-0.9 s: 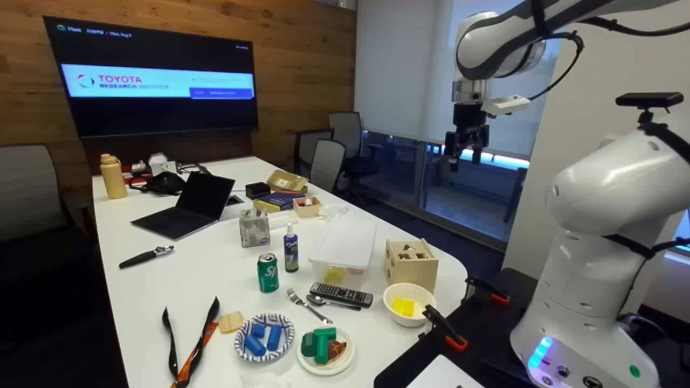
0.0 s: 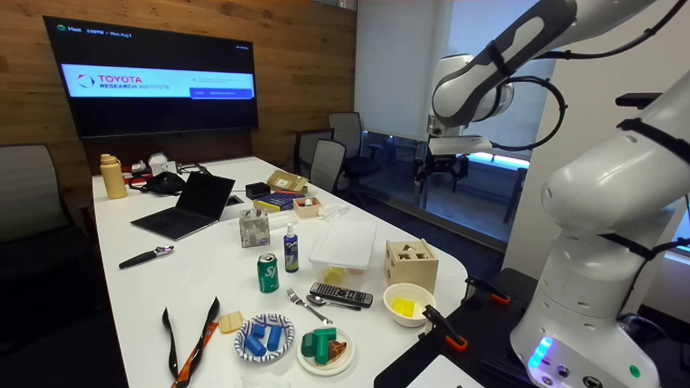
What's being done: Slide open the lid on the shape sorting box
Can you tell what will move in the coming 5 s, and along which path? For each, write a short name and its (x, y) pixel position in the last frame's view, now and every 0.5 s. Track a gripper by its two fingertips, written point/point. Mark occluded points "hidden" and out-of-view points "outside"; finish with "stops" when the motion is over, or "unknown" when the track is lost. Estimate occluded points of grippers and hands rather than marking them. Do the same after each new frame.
gripper: (450, 191)/(420, 192) (433, 212)/(405, 207) (432, 229)/(405, 221) (430, 245)/(405, 234) (426, 250)/(402, 237) (421, 246)/(398, 233) (422, 248)/(400, 235) (421, 252)/(399, 238) stops

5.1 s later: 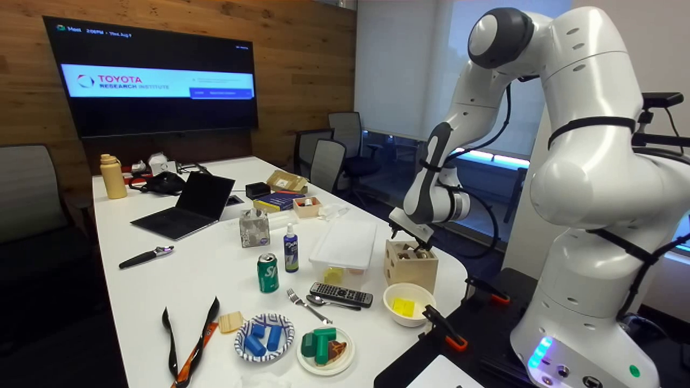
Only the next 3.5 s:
gripper: (415, 252)/(395, 238) (413, 251)/(392, 237) (410, 245)/(391, 232) (406, 247)/(386, 234) (399, 242)/(380, 229) (396, 240)/(377, 227) (393, 240)/(375, 227) (390, 236)/(372, 224)

